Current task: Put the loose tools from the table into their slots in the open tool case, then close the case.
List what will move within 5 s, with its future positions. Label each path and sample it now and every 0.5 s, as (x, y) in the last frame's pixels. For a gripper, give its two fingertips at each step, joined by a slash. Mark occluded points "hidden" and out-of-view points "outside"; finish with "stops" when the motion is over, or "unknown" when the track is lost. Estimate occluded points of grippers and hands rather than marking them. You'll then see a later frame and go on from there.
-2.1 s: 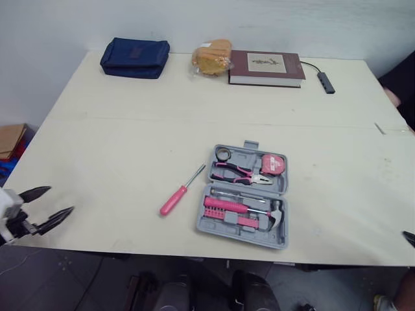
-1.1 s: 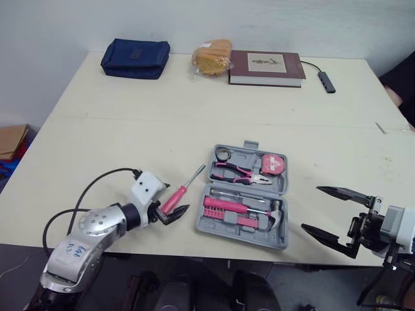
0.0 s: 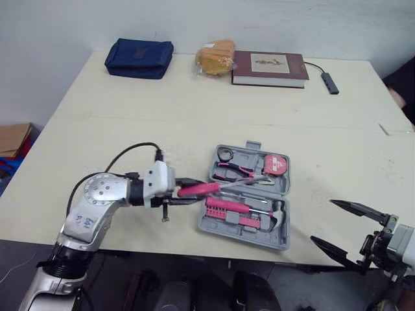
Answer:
pink-handled screwdriver: (219, 186) (241, 229) (243, 227) (242, 231) (241, 231) (240, 232) (238, 231) (238, 231) (237, 229) (235, 228) (234, 227)
gray plastic tool case: (247, 196) (249, 196) (249, 196) (249, 196) (249, 197) (247, 199) (244, 197) (244, 196) (242, 195) (239, 194) (238, 192)
left gripper: (207, 183)/(204, 198) (227, 220)/(224, 233) (231, 218)/(230, 231) (245, 203)/(236, 230) (237, 225)/(234, 229) (238, 227)/(235, 231) (222, 191)/(221, 195) (213, 182)/(212, 184) (196, 174)/(200, 181) (177, 166)/(186, 178) (167, 158)/(183, 174)
right gripper: (329, 200)/(310, 237) (326, 214)/(305, 251) (322, 214)/(302, 251) (321, 213)/(300, 250) (322, 215)/(301, 250) (321, 216)/(301, 250) (326, 211)/(313, 225) (296, 199)/(293, 203) (298, 188)/(289, 194) (309, 176)/(292, 188) (308, 168)/(289, 181)

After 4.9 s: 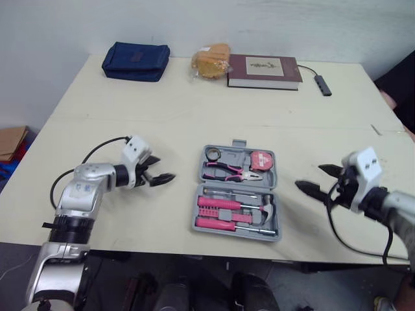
pink-handled screwdriver: (233, 227) (235, 227) (235, 227) (234, 226) (237, 217) (242, 206) hidden hidden hidden hidden hidden
gray plastic tool case: (237, 192) (239, 192) (239, 192) (238, 191) (244, 181) (249, 179) (242, 200) (241, 200) (245, 202) (249, 198) (247, 194)
left gripper: (161, 159)/(176, 176) (187, 156)/(205, 167) (195, 155)/(212, 165) (200, 162)/(212, 165) (209, 156)/(214, 155) (202, 147)/(209, 156) (171, 157)/(182, 181) (187, 148)/(191, 156) (220, 162)/(221, 165) (220, 178)/(221, 180) (222, 179)/(222, 181)
right gripper: (318, 167)/(295, 183) (277, 174)/(272, 176) (274, 173)/(270, 175) (273, 173)/(270, 176) (280, 166)/(277, 169) (298, 167)/(290, 175) (316, 187)/(298, 207) (303, 224)/(297, 231) (274, 236)/(271, 239) (277, 213)/(275, 216) (286, 198)/(284, 201)

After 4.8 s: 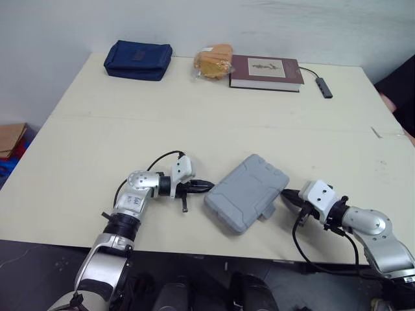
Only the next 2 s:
gray plastic tool case: (247, 194) (248, 194) (248, 194) (237, 190) (239, 189)
left gripper: (214, 185)/(214, 187) (234, 170)/(233, 174) (265, 191)/(264, 194) (259, 186)/(257, 189) (234, 172)/(233, 175)
right gripper: (282, 190)/(280, 192) (292, 210)/(290, 213) (267, 211)/(265, 214) (257, 202)/(255, 205) (285, 209)/(283, 213)

